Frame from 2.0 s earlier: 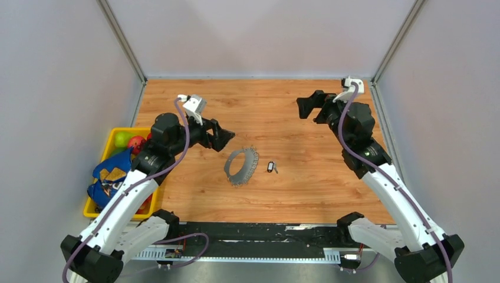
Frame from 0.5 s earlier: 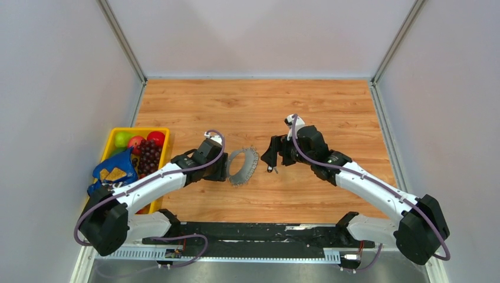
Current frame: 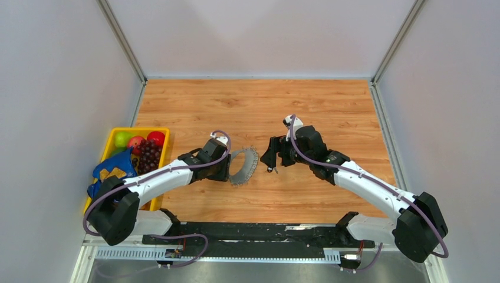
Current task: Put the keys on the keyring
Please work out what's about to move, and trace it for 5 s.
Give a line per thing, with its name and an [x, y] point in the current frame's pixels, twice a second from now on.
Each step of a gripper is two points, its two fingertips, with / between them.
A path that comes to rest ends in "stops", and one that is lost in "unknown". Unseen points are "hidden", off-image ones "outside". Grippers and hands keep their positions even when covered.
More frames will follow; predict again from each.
metal keyring plate with small rings: [241, 166] [243, 166] [243, 165] [243, 164] [241, 164] [233, 173] [245, 184] [246, 184] [247, 185] [246, 188] [242, 192]
robot's left gripper: [220, 175]/[228, 176] [223, 177]/[229, 178] [225, 177]/[230, 178] [230, 177]/[230, 177] [230, 167]/[230, 167] [235, 160]/[235, 160] [241, 171]/[241, 171] [241, 177]/[241, 177] stops
robot's right gripper: [261, 159]/[277, 155] [260, 160]/[277, 156] [260, 161]/[276, 157] [261, 162]/[277, 157] [261, 162]/[276, 157] [258, 162]/[269, 150] [253, 179]/[258, 164] [251, 181]/[252, 166] [246, 186]/[246, 177] [243, 182]/[243, 176] [241, 180]/[241, 178]

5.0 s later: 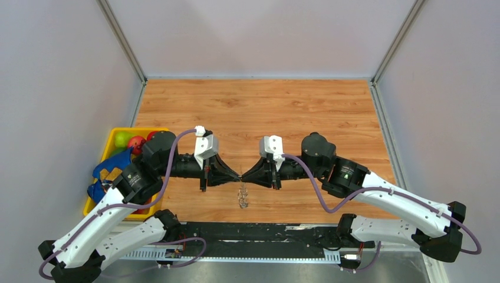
metal keyring plate with small rings: [242, 192] [244, 189] [247, 182] [245, 178] [242, 176] [240, 177] [238, 178] [239, 179] [240, 184] [240, 192] [239, 195]
robot's left gripper: [240, 179]/[240, 179] [236, 171]/[237, 181] [233, 161]/[235, 179] [234, 162]/[234, 170] [234, 161]/[234, 167] [233, 160]/[233, 167] [233, 162]/[233, 166] [233, 165]/[233, 165] [239, 164]/[239, 164] [238, 176]/[238, 176] [237, 183]/[237, 183]
robot's right gripper: [241, 179]/[241, 179] [242, 177]/[242, 177] [245, 170]/[245, 170] [244, 165]/[244, 165] [243, 160]/[243, 160] [241, 164]/[241, 164] [237, 166]/[237, 166] [237, 165]/[237, 165] [250, 172]/[252, 158] [251, 180]/[253, 164] [246, 187]/[246, 175]

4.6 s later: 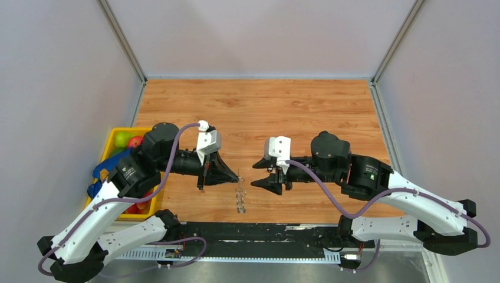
metal keyring plate with small rings: [241, 193] [239, 196] [241, 195] [240, 193] [245, 189] [244, 190] [238, 197] [231, 202] [222, 208] [229, 201] [234, 191]
robot's left gripper: [238, 180]/[238, 180] [237, 184]/[237, 184] [236, 185]/[236, 185] [236, 185]/[236, 185] [229, 174]/[230, 186] [230, 167]/[231, 181] [222, 176]/[221, 192] [214, 181]/[213, 196] [211, 185]/[211, 202] [209, 183]/[211, 196] [214, 171]/[217, 181]
robot's right gripper: [251, 183]/[253, 167] [244, 187]/[244, 178] [241, 188]/[241, 181] [240, 185]/[240, 185] [245, 178]/[245, 178] [244, 179]/[244, 179] [243, 188]/[243, 188] [231, 189]/[231, 189] [224, 198]/[224, 198] [227, 204]/[227, 204] [230, 181]/[230, 181]

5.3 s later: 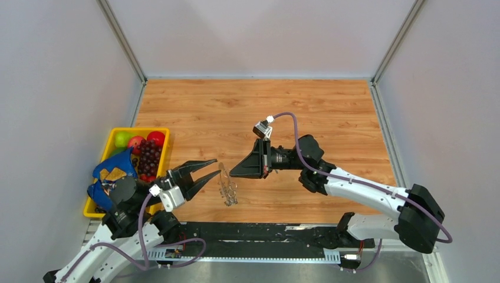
robot's right gripper: [230, 172]/[230, 172] [230, 166]/[230, 166] [230, 166]/[230, 166] [226, 161]/[226, 161] [225, 161]/[225, 161] [223, 162]/[223, 162] [223, 164]/[223, 164] [223, 166]/[223, 166] [222, 168]/[222, 168] [223, 170]/[223, 170] [223, 172]/[223, 172]

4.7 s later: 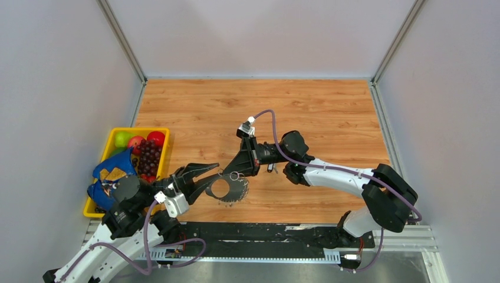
robot's left gripper: [219, 166]/[222, 173] [220, 173]/[221, 180] [220, 178]/[221, 186] [218, 171]/[219, 178] [218, 168]/[219, 176] [219, 169]/[220, 177] [220, 170]/[221, 177] [220, 168]/[221, 175] [223, 168]/[224, 174] [221, 164]/[222, 170] [220, 163]/[221, 169]

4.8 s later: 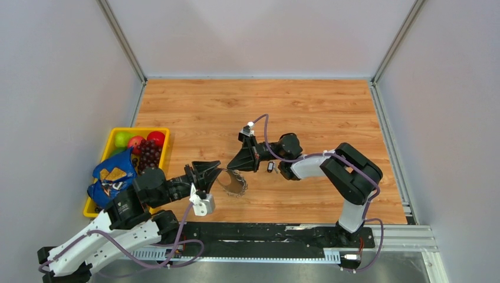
metal keyring plate with small rings: [232, 181] [232, 179] [231, 177] [230, 176] [230, 177] [232, 178] [232, 177] [230, 172] [228, 167] [232, 173] [237, 180]
robot's left gripper: [220, 163]/[222, 169] [221, 163]/[221, 169] [223, 164]/[224, 170] [224, 164]/[224, 169] [224, 163]/[225, 166] [225, 163]/[225, 163] [225, 162]/[225, 162] [222, 159]/[222, 159] [227, 159]/[227, 159] [236, 160]/[236, 160] [237, 162]/[237, 162]
robot's right gripper: [228, 165]/[228, 165] [228, 163]/[228, 163] [227, 161]/[227, 161] [227, 161]/[227, 161] [227, 161]/[227, 161] [227, 161]/[227, 161] [227, 160]/[227, 161] [241, 151]/[240, 155] [252, 148]/[253, 147] [261, 151]/[263, 139] [241, 173]/[239, 158]

